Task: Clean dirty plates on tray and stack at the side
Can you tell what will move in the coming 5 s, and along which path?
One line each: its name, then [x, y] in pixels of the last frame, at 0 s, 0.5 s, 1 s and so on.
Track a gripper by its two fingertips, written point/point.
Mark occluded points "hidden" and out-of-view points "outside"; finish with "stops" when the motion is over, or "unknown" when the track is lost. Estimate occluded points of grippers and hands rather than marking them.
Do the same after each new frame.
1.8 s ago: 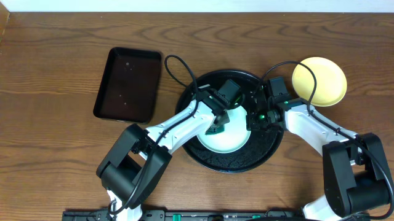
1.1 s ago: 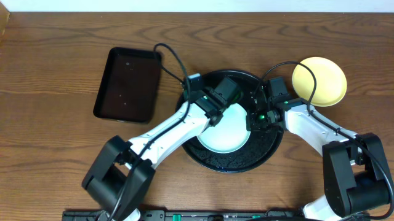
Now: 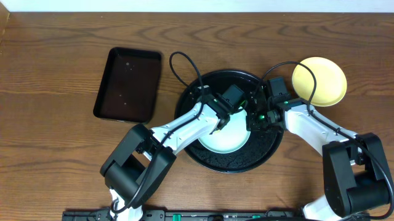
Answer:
pale green plate: [223, 127] [223, 127] [234, 117] [245, 99] [237, 83] [258, 82] [316, 75] [328, 76] [319, 80] stops
green and yellow sponge: [226, 118] hidden [159, 97] [141, 96] [138, 97] [139, 99] [139, 101] [140, 101] [141, 87] [127, 87] [123, 86]
robot's left gripper: [199, 118]/[201, 118] [181, 95]/[183, 95] [147, 93]/[148, 92] [133, 91]/[134, 90] [130, 92]/[131, 91] [130, 94]/[132, 93] [132, 98]/[133, 98] [132, 97]/[134, 96] [135, 82]/[136, 81] [122, 81]/[126, 79] [119, 85]/[133, 77]
robot's right gripper: [249, 124]/[249, 124] [249, 124]/[249, 124] [264, 109]/[264, 109] [271, 89]/[271, 89] [253, 75]/[253, 75] [265, 74]/[265, 74] [347, 80]/[347, 80] [352, 92]/[352, 93] [335, 80]/[344, 91] [299, 73]/[315, 79] [273, 88]/[303, 86]

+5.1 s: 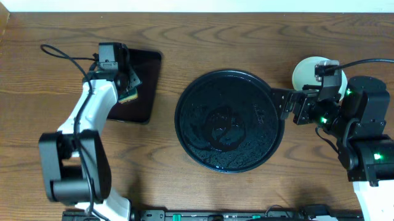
robot's left gripper: [118, 85]/[133, 77] [117, 92]/[134, 83] [117, 100]/[140, 89] stops
robot's right gripper: [272, 91]/[303, 89] [282, 121]/[315, 116] [289, 130]/[325, 128] [290, 130]/[326, 128] [289, 131]/[324, 129] [288, 136]/[323, 135] [288, 137]/[323, 135] [288, 137]/[323, 135] [296, 146]/[334, 146] [285, 137]/[321, 130] [276, 137]/[309, 127]

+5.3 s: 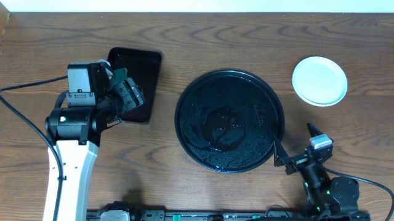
robot's left gripper: [118, 101]/[141, 89] [118, 101]/[141, 89] [118, 101]/[141, 89] [118, 101]/[141, 89] [118, 101]/[141, 89] [118, 101]/[141, 89] [118, 101]/[141, 89] [118, 101]/[141, 89] [115, 116]/[146, 112] [119, 119]/[150, 122] [117, 118]/[148, 122]
robot's right gripper: [274, 135]/[307, 125] [270, 133]/[302, 123] [275, 129]/[310, 117] [275, 131]/[309, 122] [285, 127]/[320, 124] stops

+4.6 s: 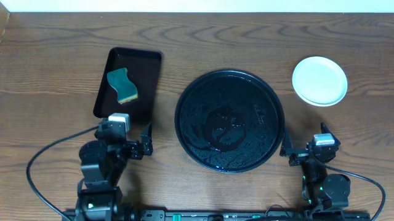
robot's left gripper: [119, 120]/[150, 124] [116, 119]/[147, 123] [112, 120]/[144, 124] [112, 123]/[144, 127] [114, 123]/[146, 127] [105, 127]/[136, 124] [105, 126]/[137, 125] [107, 125]/[139, 125] stops

